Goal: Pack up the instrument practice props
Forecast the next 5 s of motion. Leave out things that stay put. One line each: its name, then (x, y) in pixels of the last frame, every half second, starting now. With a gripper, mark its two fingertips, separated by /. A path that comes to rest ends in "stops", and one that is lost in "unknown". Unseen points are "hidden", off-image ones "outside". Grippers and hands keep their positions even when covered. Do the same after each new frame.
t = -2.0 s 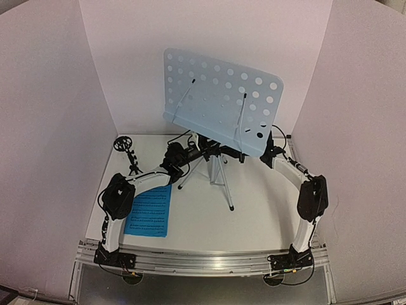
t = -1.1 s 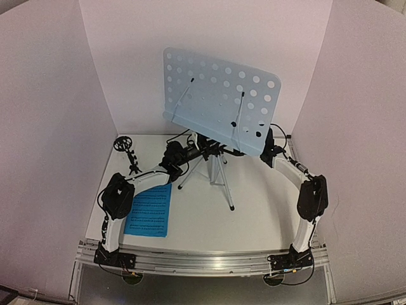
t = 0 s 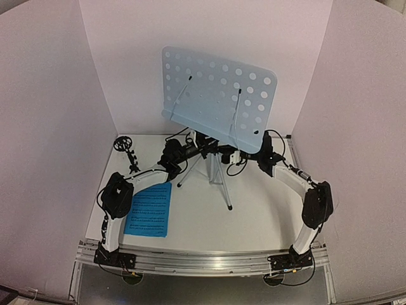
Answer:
light blue music stand: (216, 115) (216, 114) (216, 114) (217, 115) (217, 116) (218, 116) (218, 115) (219, 110) (223, 109) (225, 109) (223, 113)
left gripper: (216, 137)/(218, 140) (216, 136)/(218, 140) (216, 136)/(218, 140) (217, 137)/(219, 140) (217, 137)/(219, 140) (217, 137)/(219, 140) (219, 136)/(220, 140) (221, 131)/(223, 134) (223, 130)/(225, 133) (226, 130)/(228, 133) (224, 134)/(226, 138)
right gripper: (218, 147)/(218, 151) (219, 143)/(221, 151) (226, 155)/(223, 154) (224, 145)/(225, 152) (221, 145)/(222, 151) (219, 146)/(219, 150) (220, 149)/(220, 153) (220, 159)/(214, 166) stops

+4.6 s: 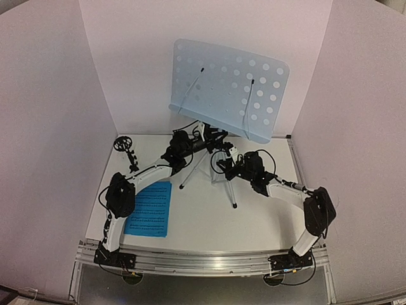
light blue music stand: (226, 109) (221, 114) (229, 110) (226, 111) (225, 111) (223, 107) (221, 103) (219, 100) (218, 100) (209, 94) (212, 95)
left gripper: (226, 130)/(228, 133) (223, 135)/(225, 139) (217, 127)/(223, 134) (214, 127)/(220, 131) (216, 129)/(221, 133) (217, 127)/(221, 131) (218, 125)/(222, 129) (219, 123)/(222, 127) (218, 124)/(221, 128) (214, 118)/(217, 122) (214, 119)/(217, 122)
right gripper: (221, 159)/(216, 163) (221, 161)/(216, 165) (224, 157)/(219, 160) (223, 158)/(218, 161) (223, 157)/(218, 160) (221, 152)/(217, 155) (220, 147)/(216, 150) (219, 143)/(216, 146) (218, 145)/(214, 147) (215, 137)/(212, 139) (214, 138)/(211, 140)

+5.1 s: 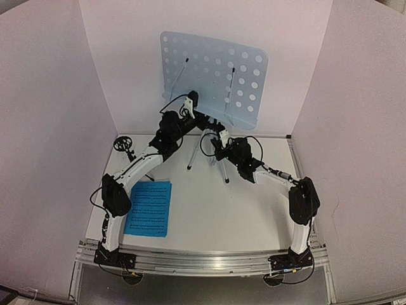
light blue music stand: (213, 95) (219, 101) (226, 106) (225, 106) (222, 107) (218, 109) (218, 110) (219, 115) (222, 112) (225, 110) (228, 107)
left gripper: (214, 119)/(217, 123) (216, 135)/(219, 143) (217, 150)/(221, 164) (204, 154)/(209, 166) (199, 161)/(204, 170) (198, 170)/(201, 175) (199, 170)/(202, 175) (200, 169)/(203, 173) (203, 168)/(206, 172) (207, 168)/(210, 172) (211, 166)/(214, 170)
right gripper: (214, 138)/(211, 140) (218, 143)/(214, 146) (221, 149)/(217, 152) (220, 150)/(216, 153) (219, 151)/(215, 154) (218, 152)/(214, 155) (219, 152)/(214, 156) (217, 154)/(212, 159) (216, 150)/(212, 154) (216, 145)/(211, 150) (216, 141)/(211, 145)

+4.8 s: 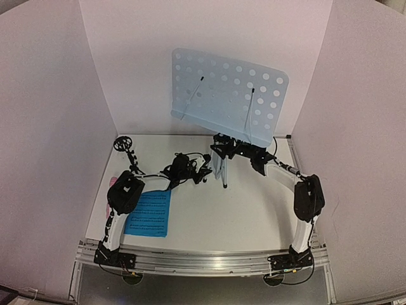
light blue music stand: (226, 109) (230, 105) (230, 104) (224, 107) (221, 115) (224, 145) (229, 166) (230, 168) (229, 168) (232, 168) (233, 169)
left gripper: (209, 167)/(213, 171) (213, 164)/(216, 167) (214, 163)/(217, 167) (213, 165)/(216, 177) (208, 166)/(212, 183) (197, 165)/(201, 182) (191, 165)/(195, 182) (189, 164)/(193, 181) (187, 164)/(191, 180) stops
right gripper: (215, 142)/(211, 147) (217, 137)/(213, 142) (218, 136)/(214, 140) (215, 142)/(212, 146) (216, 150)/(212, 155) (221, 174)/(218, 179) (225, 188)/(223, 192) (225, 186)/(222, 190) (225, 185)/(222, 189) (227, 185)/(224, 189) (230, 182)/(226, 187)

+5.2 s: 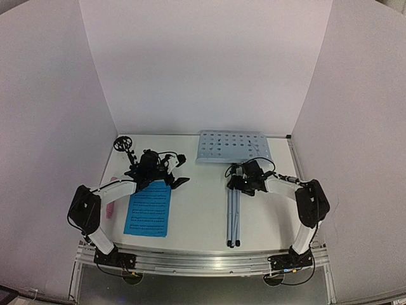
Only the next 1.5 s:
left gripper: (185, 161)/(190, 179) (168, 158)/(180, 174) (126, 170)/(142, 179) (93, 179)/(112, 183)
right gripper: (231, 180)/(227, 186) (232, 172)/(240, 182) (257, 177)/(261, 188) (277, 182)/(277, 193)

